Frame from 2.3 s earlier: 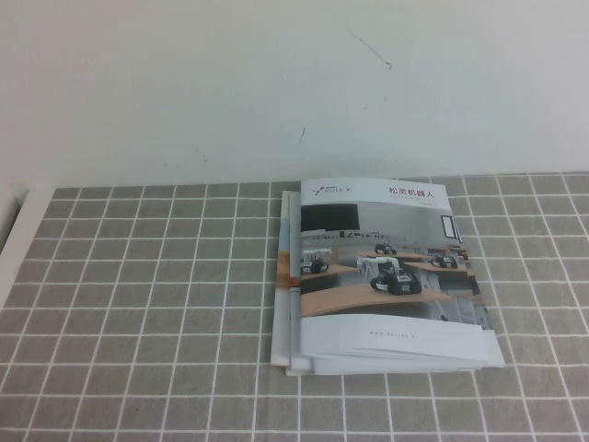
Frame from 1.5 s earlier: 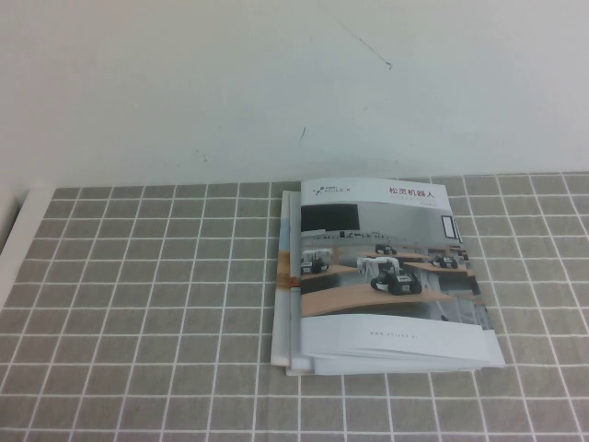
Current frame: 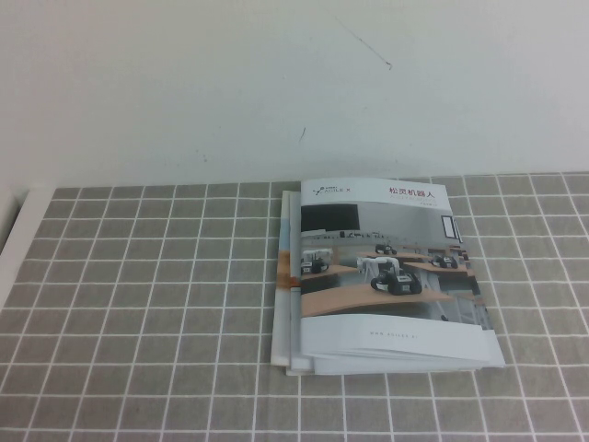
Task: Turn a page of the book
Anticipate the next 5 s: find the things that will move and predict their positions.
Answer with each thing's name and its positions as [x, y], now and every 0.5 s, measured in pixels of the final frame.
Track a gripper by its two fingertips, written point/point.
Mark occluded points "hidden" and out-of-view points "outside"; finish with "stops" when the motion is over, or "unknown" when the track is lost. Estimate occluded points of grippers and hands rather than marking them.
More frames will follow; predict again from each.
robot's left gripper: outside outside outside outside outside [140, 292]/[140, 292] [160, 297]/[160, 297] stops
robot's right gripper: outside outside outside outside outside [399, 335]/[405, 312] [397, 351]/[398, 313] [391, 352]/[392, 315] [397, 334]/[400, 298] [407, 359]/[411, 323] [416, 340]/[420, 308]

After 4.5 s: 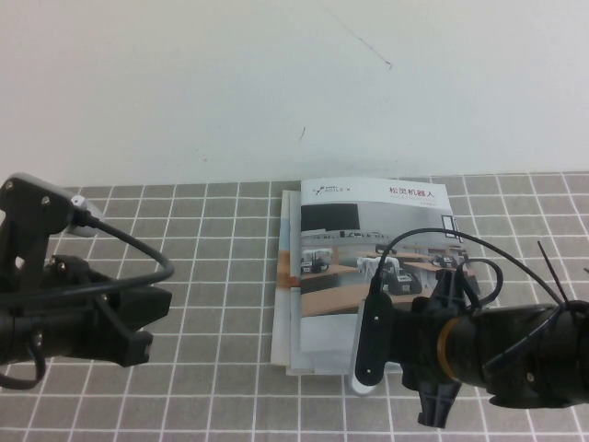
white printed booklet: [387, 266] [388, 260] [387, 250] [385, 246] [383, 241] stops
robot's left gripper: [163, 300]/[163, 300] [163, 300]/[163, 300] [164, 299]/[164, 299] [177, 309]/[177, 309] [235, 300]/[235, 300] [321, 373]/[322, 374] [351, 380]/[352, 380] [309, 315]/[309, 315] [168, 251]/[168, 251] [219, 276]/[219, 276] [236, 320]/[237, 320]
robot's right gripper: [407, 359]/[411, 323] [416, 340]/[420, 308] [415, 308]/[418, 276] [416, 281]/[421, 250] [411, 269]/[418, 238] [387, 246]/[396, 214] [392, 241]/[403, 210] stops

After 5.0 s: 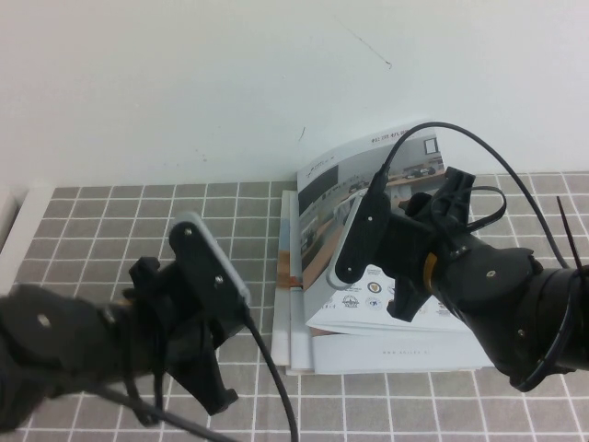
white printed booklet: [381, 238] [380, 239] [380, 239] [380, 239] [380, 239] [378, 236] [376, 233] [375, 232] [375, 232] [374, 232] [366, 232]
robot's left gripper: [236, 320]/[237, 320] [277, 323]/[277, 324] [332, 342]/[332, 342] [358, 329]/[358, 330] [372, 310]/[372, 311] [342, 286]/[342, 286] [340, 283]/[340, 283] [341, 283]/[341, 283] [342, 283]/[342, 283] [344, 284]/[344, 284] [328, 260]/[328, 260]
robot's right gripper: [392, 238]/[405, 207] [386, 242]/[400, 212] [385, 242]/[399, 212] [385, 242]/[399, 212] [385, 242]/[399, 212] [385, 242]/[399, 212] [400, 212]/[422, 171] [496, 151]/[538, 119] [460, 233]/[460, 233] [421, 287]/[421, 287] [425, 301]/[425, 301]

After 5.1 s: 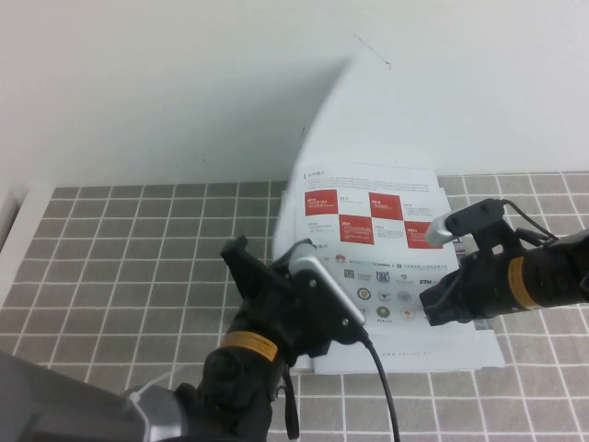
white printed booklet: [364, 232] [338, 235] [311, 238] [294, 239] [294, 239] [294, 239] [294, 239] [294, 239] [294, 239] [295, 241] [295, 247]
robot's left gripper: [311, 244]/[311, 244] [217, 236]/[217, 236] [217, 325]/[217, 325] [241, 324]/[241, 324] [265, 203]/[265, 203] [207, 163]/[207, 163] [199, 121]/[199, 121] [130, 116]/[131, 116] [178, 160]/[178, 160] [222, 200]/[222, 200] [226, 242]/[226, 242]
robot's right gripper: [425, 302]/[425, 302] [423, 304]/[423, 304] [441, 236]/[441, 236] [448, 202]/[448, 202] [442, 165]/[442, 165] [492, 116]/[492, 116] outside outside [517, 236]/[517, 236] [456, 209]/[456, 209] [372, 228]/[372, 228]

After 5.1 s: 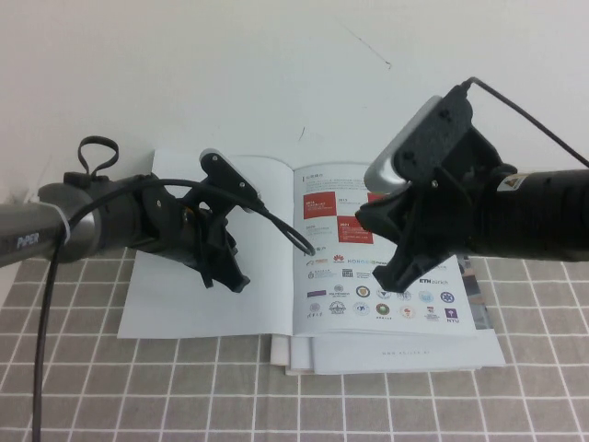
white printed booklet: [295, 248] [295, 255] [291, 273] stops
robot's left gripper: [228, 249]/[228, 249] [233, 275]/[233, 275] [226, 300]/[226, 300] [223, 243]/[223, 243] [183, 177]/[183, 177] [98, 406]/[98, 406] [61, 419]/[61, 419] [70, 439]/[70, 439] [48, 423]/[48, 423] outside outside
robot's right gripper: [363, 217]/[363, 217] [405, 212]/[405, 212] [415, 285]/[415, 285] [415, 211]/[415, 211] [537, 71]/[537, 71] outside outside stops

